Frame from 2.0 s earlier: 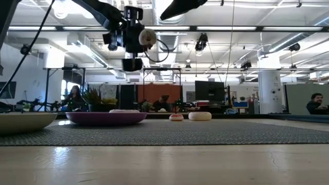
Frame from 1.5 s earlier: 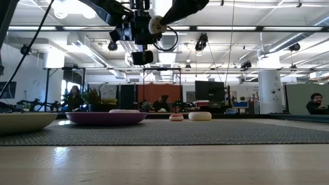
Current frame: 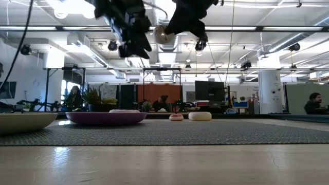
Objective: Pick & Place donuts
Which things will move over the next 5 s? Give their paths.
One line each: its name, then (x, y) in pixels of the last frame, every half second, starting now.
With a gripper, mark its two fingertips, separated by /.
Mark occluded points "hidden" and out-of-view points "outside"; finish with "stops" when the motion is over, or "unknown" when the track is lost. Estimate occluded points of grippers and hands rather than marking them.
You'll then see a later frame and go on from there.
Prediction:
small white drizzled donut: (163, 34) (117, 57) (57, 59) (51, 61) (56, 62) (55, 61) (56, 61) (55, 64) (27, 83) (4, 103) (1, 111)
robot's left gripper: (147, 55)/(148, 49) (114, 29)/(115, 24) (88, 32)/(89, 25) (57, 50)/(56, 40) (51, 59)/(49, 48) (57, 63)/(56, 52) (56, 68)/(54, 58) (56, 65)/(56, 64) (27, 79)/(27, 79) outside outside
robot's right gripper: (166, 37)/(166, 37) (122, 61)/(122, 61) (58, 59)/(58, 59) (59, 57)/(60, 58) (63, 62)/(63, 62) (61, 60)/(62, 60) (61, 59)/(61, 59) (58, 52)/(64, 60) (74, 42)/(85, 57) (93, 43)/(103, 56) (95, 45)/(105, 57)

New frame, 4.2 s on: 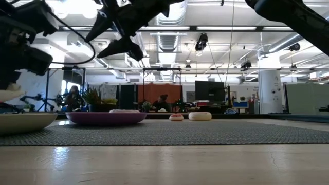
small white drizzled donut: (8, 95) (1, 108) (2, 113) (5, 113) hidden hidden hidden hidden hidden hidden hidden
beige plate: (7, 123) (7, 123) (12, 124) stops
robot's left gripper: (3, 88)/(3, 88) outside outside outside/(3, 109) (7, 107)/(14, 102) (63, 74)/(67, 68) (72, 64)/(77, 58) (84, 58)/(89, 50) (132, 70)/(136, 63) (159, 91)/(164, 88) (168, 106)/(173, 103)
robot's right gripper: (86, 43)/(97, 56) (94, 44)/(104, 56) (98, 47)/(107, 58) (101, 48)/(110, 60) (117, 55)/(124, 62) (164, 81)/(170, 83) (176, 105)/(181, 106) (177, 102)/(182, 104) (199, 65)/(205, 68) (212, 59)/(220, 62) (212, 58)/(220, 62)

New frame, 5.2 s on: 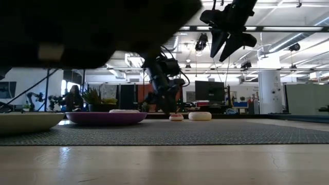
small pink donut: (176, 118) (172, 117) (163, 107) (128, 65) (12, 84) hidden hidden hidden hidden hidden hidden
robot's left gripper: (167, 110)/(172, 107) (168, 115)/(172, 113) (164, 108)/(164, 108) (133, 63)/(133, 63) (21, 79)/(21, 79) outside outside outside outside outside outside
robot's right gripper: (212, 58)/(220, 61) (212, 59)/(220, 62) (212, 59)/(220, 62) (205, 55)/(212, 59) (196, 50)/(204, 55) (190, 60)/(198, 66) (186, 57)/(194, 63) (186, 57)/(194, 63) (249, 40)/(253, 53) outside outside

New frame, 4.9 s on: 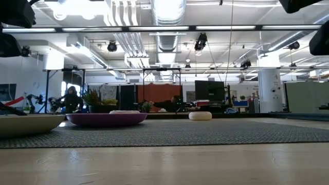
large pale blue iced donut: hidden hidden (233, 101) (131, 64) (113, 75) (114, 70) (108, 78) (102, 86) (100, 96) (99, 108) (98, 111)
robot's left gripper: outside outside outside (38, 60)/(40, 54) (96, 61)/(101, 54) (106, 62)/(111, 52) (105, 69)/(110, 60) (103, 72)/(104, 72) (92, 102)/(93, 102) (95, 105)/(99, 102) (87, 92)/(92, 89)
robot's right gripper: outside outside (227, 110)/(227, 111) (132, 69)/(132, 69) (118, 81)/(118, 81) (116, 72)/(117, 72) (115, 71)/(115, 71) (113, 68)/(117, 72) (124, 54)/(135, 64) (161, 68)/(171, 71) (196, 86)/(205, 85)

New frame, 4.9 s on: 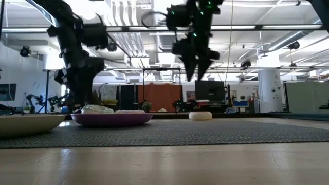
large cream donut: (200, 116) (200, 116) (201, 116) (192, 105) (164, 85) (112, 80) (105, 99) (106, 106) (105, 109) stops
robot's left gripper: (84, 99)/(89, 97) (102, 58)/(107, 51) (104, 51)/(109, 43) (104, 51)/(109, 43) (93, 51)/(98, 43) (81, 49)/(86, 41) (65, 43)/(70, 35) (59, 45)/(63, 37) (52, 47)/(57, 40) (80, 42)/(81, 31) (60, 31)/(57, 19)
robot's right gripper: (189, 82)/(198, 81) (195, 103)/(202, 102) (195, 117)/(201, 116) (199, 121)/(200, 121) (168, 84)/(168, 84) (99, 78)/(99, 78) (103, 104)/(104, 104) (97, 100)/(108, 104) (107, 68)/(118, 76) (152, 49)/(159, 56) (211, 37)/(219, 45)

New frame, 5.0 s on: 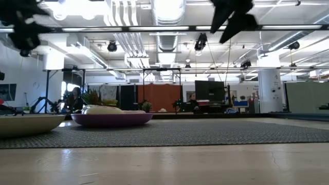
robot's left gripper: (60, 31)/(57, 19) (65, 33)/(60, 21) (75, 60)/(71, 49) (83, 59)/(80, 48) (83, 43)/(77, 38) (82, 49)/(76, 46) stops
robot's right gripper: (211, 37)/(219, 45) (209, 36)/(218, 46) (227, 75)/(237, 83) (232, 83)/(241, 89) (232, 83)/(241, 89) (232, 83)/(241, 89) (232, 83)/(241, 89) (232, 83)/(241, 89) (238, 69)/(242, 76) (255, 35)/(250, 46) (266, 30)/(256, 40)

